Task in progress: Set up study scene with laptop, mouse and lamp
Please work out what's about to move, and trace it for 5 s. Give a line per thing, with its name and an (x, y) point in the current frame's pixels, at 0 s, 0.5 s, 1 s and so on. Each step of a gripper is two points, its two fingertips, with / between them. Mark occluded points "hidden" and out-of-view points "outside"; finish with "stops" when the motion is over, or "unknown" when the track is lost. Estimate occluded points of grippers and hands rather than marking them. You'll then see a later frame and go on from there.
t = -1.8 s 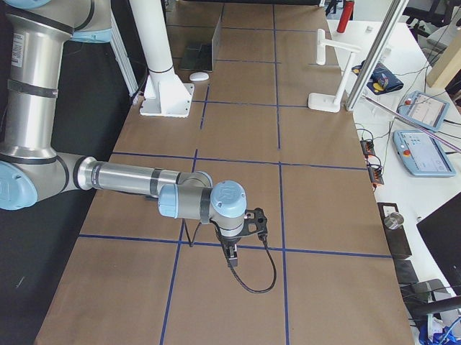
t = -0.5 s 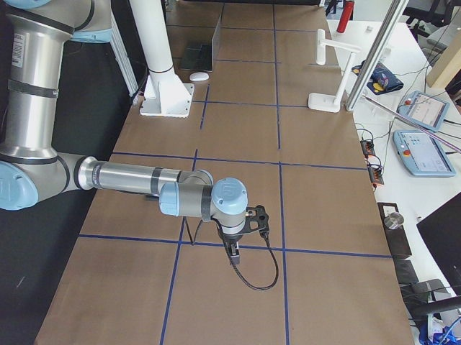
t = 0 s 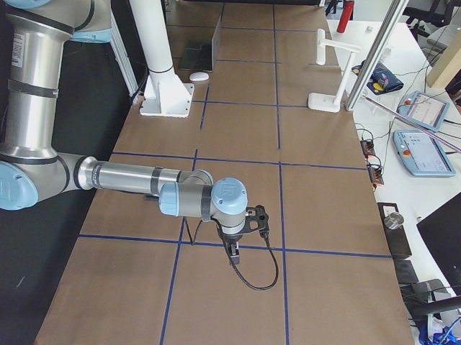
grey laptop: (202, 49) (202, 49) (202, 49) (202, 49) (202, 49) (202, 49) (202, 49) (202, 49) (206, 49) (211, 50) (218, 52)
robot's left gripper: outside outside/(259, 1) (256, 7)/(245, 9) (241, 19)/(227, 18) (230, 26)/(216, 23) (225, 28)/(211, 24) (220, 31)/(207, 26) (218, 32)/(208, 29) (221, 31)/(215, 29) (227, 28)/(226, 28) (235, 27)/(235, 27)

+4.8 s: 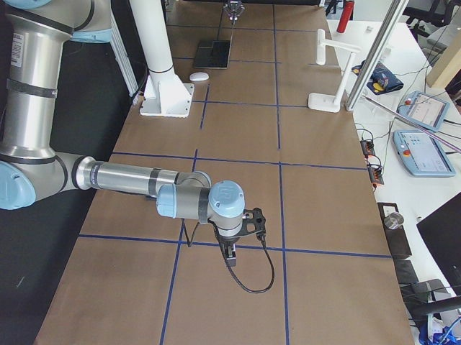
grey laptop: (214, 50) (225, 56) (236, 62) (247, 68) (260, 76) (272, 85) (277, 88) (282, 90) (285, 90) stops
robot's left gripper: (233, 26)/(232, 26) (240, 28)/(239, 28) (251, 32)/(251, 32) (267, 40)/(266, 40) (280, 47)/(279, 47) (290, 57)/(289, 57) (297, 65)/(297, 65) (300, 65)/(299, 66) (303, 63)/(301, 63) (309, 58)/(300, 60) (304, 40)/(293, 42)

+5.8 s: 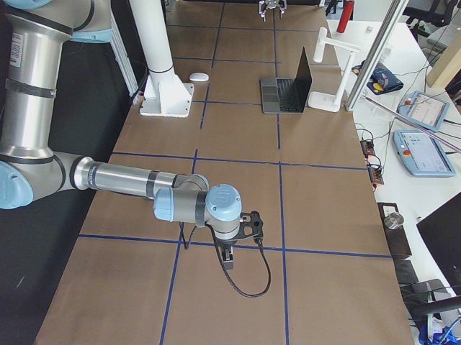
black mouse pad: hidden hidden hidden (162, 189) (162, 189) (162, 189) (162, 189) (162, 189) (164, 187) (186, 177) (209, 166)
robot's left gripper: (280, 21)/(265, 24) (269, 11)/(257, 14) (258, 3)/(250, 8) stops
robot's right gripper: (225, 236)/(228, 263) (228, 231)/(232, 257) (228, 213)/(230, 237) (210, 196)/(209, 218) (193, 185)/(191, 206) (187, 188)/(184, 208) (180, 191)/(178, 209) (178, 193)/(177, 200) (180, 191)/(180, 192) (199, 181)/(199, 182) (227, 170)/(227, 171)

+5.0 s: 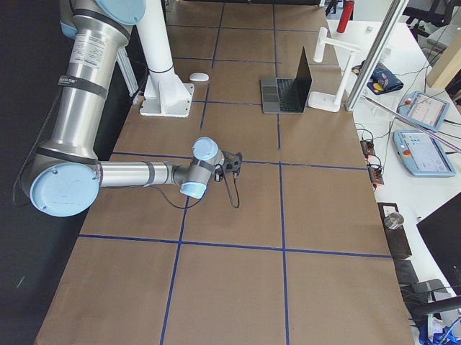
black mouse pad: (207, 167) (245, 139) (260, 135) (276, 131) (286, 130) (287, 134) stops
robot's left gripper: (256, 0)/(248, 6) (256, 0)/(248, 6) outside/(248, 6) outside/(248, 5) outside/(248, 5) outside/(248, 6) (256, 2)/(250, 8) (251, 14)/(247, 21) (237, 34)/(234, 41) (218, 52)/(215, 60) (207, 65)/(204, 73)
robot's right gripper: (226, 171)/(226, 171) (253, 149)/(253, 149) (276, 136)/(276, 136) (290, 134)/(290, 134) (295, 133)/(295, 134) (294, 130)/(291, 141) (288, 136)/(288, 150) (276, 151)/(281, 166) (257, 184)/(266, 203) (235, 209)/(243, 231) (229, 213)/(236, 237)

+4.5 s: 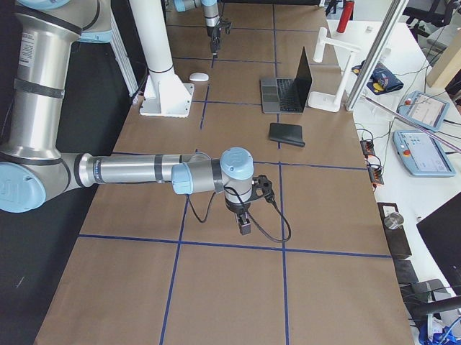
white mouse: (199, 77) (199, 77) (199, 77) (199, 77) (199, 77) (204, 73) (212, 69) (224, 72) (245, 91) (266, 110) (272, 120)
robot's left gripper: (218, 51)/(216, 59) (207, 64)/(204, 72) (206, 71)/(204, 80) (206, 74)/(203, 83) (205, 77)/(204, 83) (206, 75)/(204, 81) (213, 67)/(212, 73) (231, 69)/(231, 75) (255, 86)/(256, 92) (274, 107)/(277, 113) (280, 118)/(285, 124)
robot's right gripper: (235, 208)/(244, 231) (229, 213)/(237, 237) (229, 214)/(236, 237) (229, 214)/(236, 238) (229, 214)/(236, 238) (229, 214)/(237, 237) (229, 214)/(236, 237) (229, 214)/(236, 238) stops

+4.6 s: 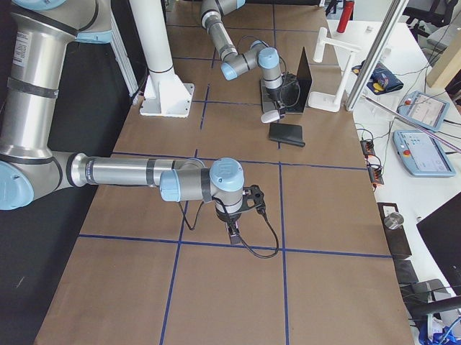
white mouse: (272, 116) (273, 122) (273, 129) (274, 135) stops
robot's left gripper: (277, 111)/(281, 118) (280, 120)/(284, 125) (278, 123)/(283, 128) (278, 121)/(286, 127) (278, 118)/(286, 127) (277, 116)/(283, 126) (272, 105)/(275, 116) (261, 84)/(260, 94) (254, 62)/(250, 72) (252, 43)/(247, 51) (254, 20)/(248, 27)

